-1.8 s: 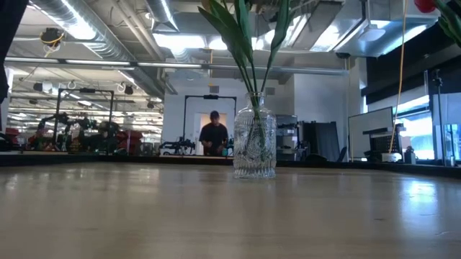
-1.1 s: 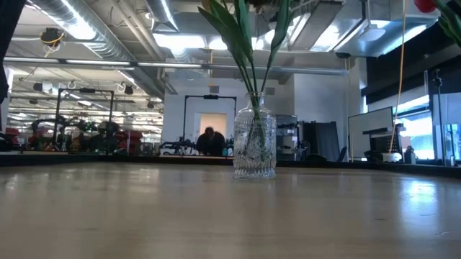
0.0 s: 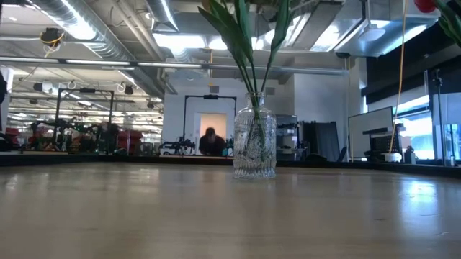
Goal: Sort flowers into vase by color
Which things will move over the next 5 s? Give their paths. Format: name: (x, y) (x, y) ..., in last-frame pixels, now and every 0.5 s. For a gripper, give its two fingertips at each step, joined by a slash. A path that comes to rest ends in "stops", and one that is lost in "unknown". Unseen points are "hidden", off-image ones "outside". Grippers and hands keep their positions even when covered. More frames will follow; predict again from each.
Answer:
robot's left gripper: outside outside outside outside outside outside (104, 21)/(114, 12) outside outside outside outside
robot's right gripper: outside outside outside outside outside outside/(459, 8) outside/(452, 14) outside outside stops

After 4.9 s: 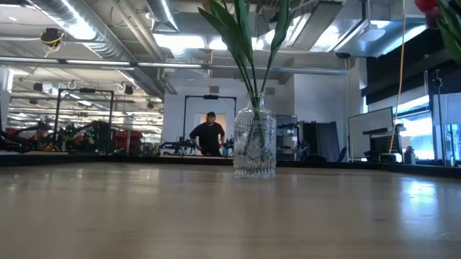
robot's left gripper: outside outside (120, 38)/(119, 38) outside outside outside outside outside outside outside outside

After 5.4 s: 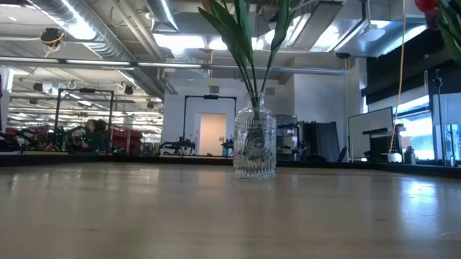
robot's left gripper: outside outside outside outside outside outside outside outside outside (109, 22)/(101, 6) (110, 31)/(99, 15)
robot's right gripper: outside outside outside outside outside outside outside (374, 25)/(384, 30) (369, 13)/(372, 16) outside (447, 39)/(447, 39)

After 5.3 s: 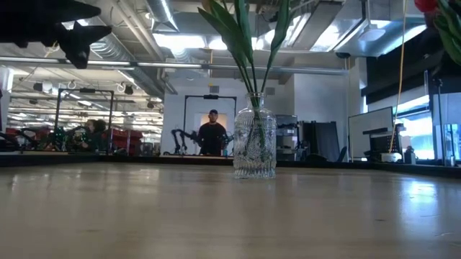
robot's left gripper: (109, 29)/(98, 13) (113, 45)/(102, 29) (112, 46)/(101, 31) (112, 47)/(101, 31) (112, 49)/(101, 33) stops
robot's right gripper: (434, 69)/(434, 69) (433, 78)/(433, 78) (429, 90)/(430, 90) (439, 81)/(440, 81) outside outside outside outside outside (411, 30)/(411, 30) (410, 37)/(410, 37)

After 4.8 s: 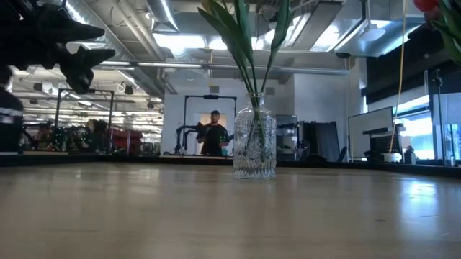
robot's right gripper: (407, 30)/(407, 30) (431, 45)/(431, 45) (431, 56)/(431, 56) (432, 64)/(432, 64) (415, 79)/(415, 79) (421, 76)/(423, 77) (433, 58)/(434, 59) (436, 9)/(436, 11) outside outside outside

